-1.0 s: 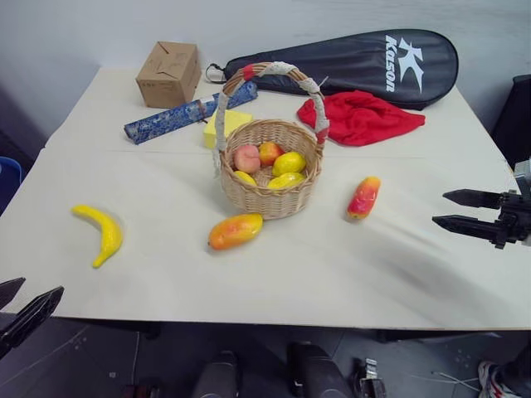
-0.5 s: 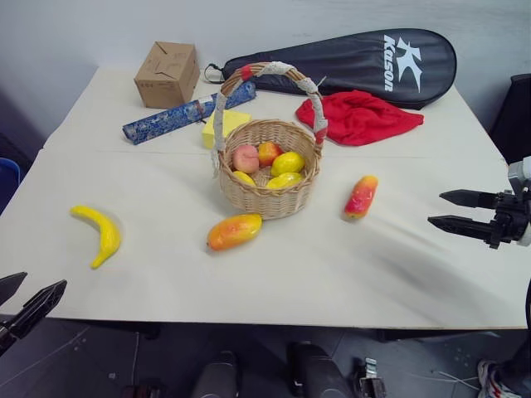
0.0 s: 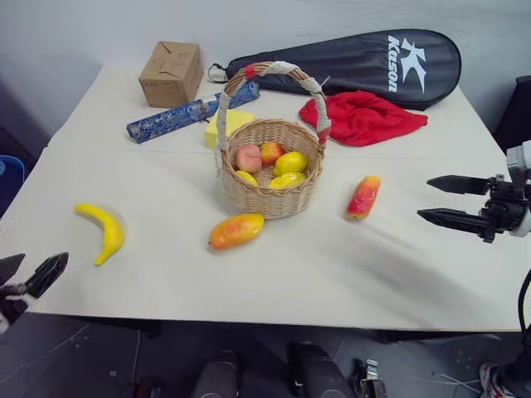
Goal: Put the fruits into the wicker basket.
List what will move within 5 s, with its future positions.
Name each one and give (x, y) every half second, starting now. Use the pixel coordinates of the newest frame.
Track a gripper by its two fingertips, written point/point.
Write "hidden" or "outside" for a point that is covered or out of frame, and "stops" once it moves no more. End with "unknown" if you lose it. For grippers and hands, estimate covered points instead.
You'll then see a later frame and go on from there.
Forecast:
yellow banana: (106, 231) (105, 230) (111, 227) (148, 208) (240, 162) (279, 163) (284, 164) stops
orange-yellow mango: (236, 231) (237, 231) (240, 230) (240, 229) (241, 229) (239, 228) (244, 226) (246, 224) (257, 197) (275, 158) (276, 150)
red-yellow mango: (363, 197) (363, 197) (368, 198) (368, 198) (369, 198) (368, 196) (372, 198) stops
wicker basket: (272, 153) (273, 153) (277, 152) (278, 152) (279, 152) (278, 149) (283, 149) (284, 151) (286, 152) (289, 151) (285, 148)
left gripper: (25, 255)/(68, 253) (109, 214)/(127, 208) (113, 217)/(134, 216) (143, 204)/(161, 213) (229, 163)/(243, 178) (266, 141)/(280, 158) (232, 203)/(238, 225) (243, 214)/(248, 236) (255, 183)/(262, 204) (267, 142)/(278, 162) (266, 126)/(286, 146)
right gripper: (417, 212)/(426, 182) (365, 246)/(353, 187) (353, 238)/(347, 183) (351, 232)/(351, 179) (353, 226)/(361, 175) (352, 229)/(363, 179) (362, 238)/(374, 190) (364, 250)/(373, 200) (362, 249)/(370, 198) (360, 243)/(368, 192) (352, 236)/(364, 188)

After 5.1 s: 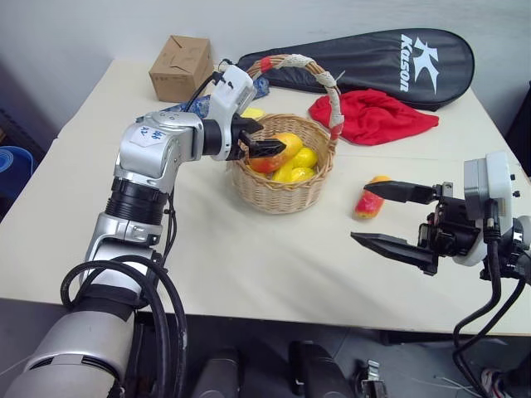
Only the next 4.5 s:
yellow banana: (283, 163) (279, 161) (273, 160) (268, 159) (266, 157) (264, 155) (266, 156) (265, 154) (333, 171) (400, 187)
orange-yellow mango: (275, 153) (261, 156) (255, 156) (251, 155) (248, 154) (246, 153) (246, 153) (246, 152) (317, 160) (387, 169)
red-yellow mango: (372, 197) (368, 195) (363, 192) (331, 178) (295, 161) (264, 149) (259, 157) (259, 155) (329, 177) (399, 198)
wicker basket: (283, 148) (278, 148) (272, 147) (269, 146) (267, 146) (266, 145) (263, 145) (262, 143) (336, 161) (411, 179)
left gripper: (264, 127)/(286, 147) (247, 154)/(252, 200) (249, 163)/(255, 212) (235, 152)/(244, 201) (216, 140)/(229, 186) (201, 129)/(217, 174) (205, 127)/(221, 170) (207, 121)/(224, 164) (235, 122)/(249, 166) (264, 124)/(274, 168)
right gripper: (350, 234)/(363, 187) (357, 197)/(388, 182) (341, 194)/(373, 186) (308, 181)/(340, 171) (273, 165)/(304, 152) (259, 148)/(290, 134) (315, 129)/(347, 119) (295, 119)/(319, 114) (377, 143)/(397, 138) (460, 167)/(474, 163)

